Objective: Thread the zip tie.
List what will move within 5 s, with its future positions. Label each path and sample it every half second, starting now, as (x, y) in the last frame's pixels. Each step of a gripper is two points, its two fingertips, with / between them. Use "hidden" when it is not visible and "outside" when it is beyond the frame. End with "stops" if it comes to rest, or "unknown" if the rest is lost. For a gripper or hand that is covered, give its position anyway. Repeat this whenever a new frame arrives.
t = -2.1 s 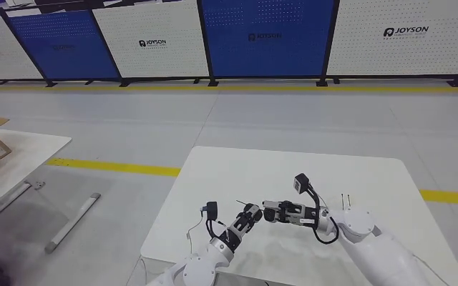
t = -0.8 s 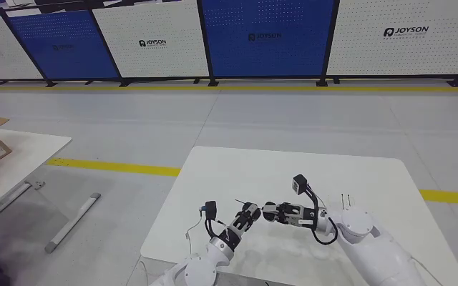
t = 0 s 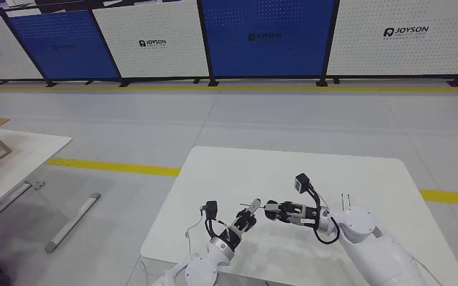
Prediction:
robot's left gripper: (250, 214)/(259, 199) (249, 215)/(260, 203) (253, 219)/(262, 203) (255, 216)/(259, 196) (258, 210)/(261, 198) (260, 203)/(260, 203) (259, 204)/(259, 203) (260, 207)/(261, 206) (260, 206)/(260, 206) (260, 207)/(260, 207) (259, 211)/(262, 205)

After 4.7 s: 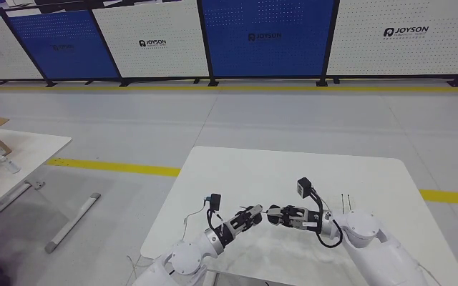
black zip tie: (255, 210) (255, 209) (254, 209) (252, 205) (249, 200) (240, 180) (237, 178) (244, 188) (247, 192) (240, 178) (239, 179)
robot's left gripper: (259, 209)/(262, 205) (261, 209)/(261, 208) (261, 209)/(261, 209) (259, 207)/(259, 207) (255, 199)/(256, 199) (245, 173)/(245, 172) (241, 170)/(241, 170) (252, 190)/(253, 190) (255, 194)/(255, 194) (244, 170)/(244, 170) (248, 174)/(248, 174)
robot's right gripper: (266, 212)/(266, 212) (266, 212)/(266, 212) (267, 207)/(267, 212) (289, 194)/(286, 213) stops

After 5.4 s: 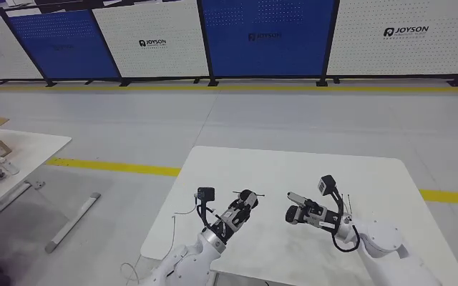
black zip tie: (248, 194) (250, 197) (249, 194) (247, 191) (242, 190) (252, 200) (255, 206) (256, 208) stops
robot's left gripper: (255, 192)/(256, 192) (257, 195)/(258, 195) (260, 205)/(260, 205) (260, 199)/(261, 199) (248, 185)/(248, 185) (262, 203)/(262, 203) (262, 203)/(262, 203) (263, 209)/(264, 209) (264, 206)/(264, 206) (264, 210)/(264, 210) (264, 210)/(264, 210)
robot's right gripper: (289, 194)/(286, 213) (289, 194)/(286, 213) (289, 194)/(286, 213) (289, 194)/(286, 213) (289, 194)/(286, 213) (289, 194)/(286, 213) (289, 194)/(286, 213) (289, 194)/(286, 213) (289, 194)/(286, 213) (289, 194)/(286, 213) (315, 199)/(324, 210)

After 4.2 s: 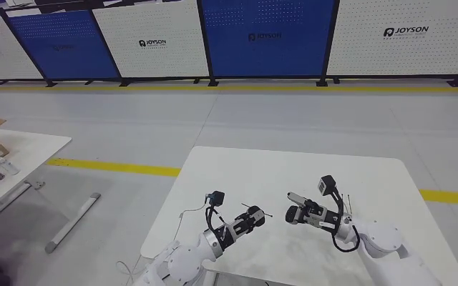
robot's right gripper: (289, 194)/(286, 213) (295, 192)/(292, 208) (316, 200)/(330, 211) (328, 203)/(343, 209) (326, 209)/(344, 213) (332, 202)/(356, 205) (327, 198)/(353, 206) (331, 191)/(361, 199) (331, 197)/(364, 200) (321, 200)/(353, 201) (319, 203)/(350, 203)

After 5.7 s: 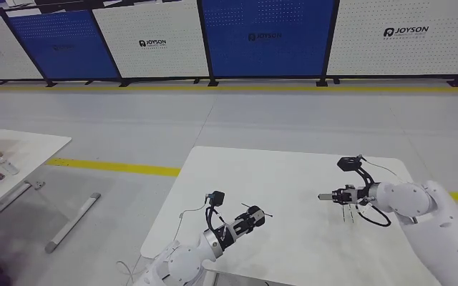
robot's right gripper: (318, 197)/(346, 193) (317, 205)/(346, 201) (325, 201)/(358, 200) (325, 203)/(360, 201) (331, 202)/(353, 202) (335, 203)/(350, 204) (335, 207)/(345, 208) (336, 206)/(344, 207) (339, 207)/(340, 207) (339, 204)/(340, 204) (346, 202)/(346, 202)

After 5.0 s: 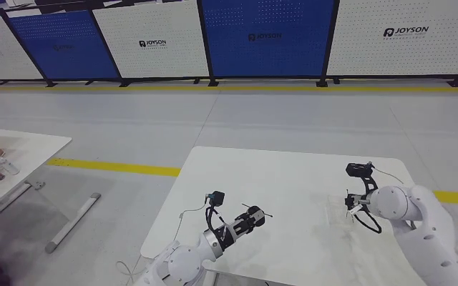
black zip tie: (347, 203) (348, 196) (347, 191) (345, 187) (343, 188) (339, 193) (331, 193) (329, 193) (329, 193) (329, 193) (326, 196)
robot's right gripper: (346, 202)/(346, 202) (345, 202)/(345, 202) (343, 189)/(343, 189) (343, 189)/(343, 189) (338, 189)/(338, 189) (336, 190)/(336, 190) (330, 190)/(330, 190) stops

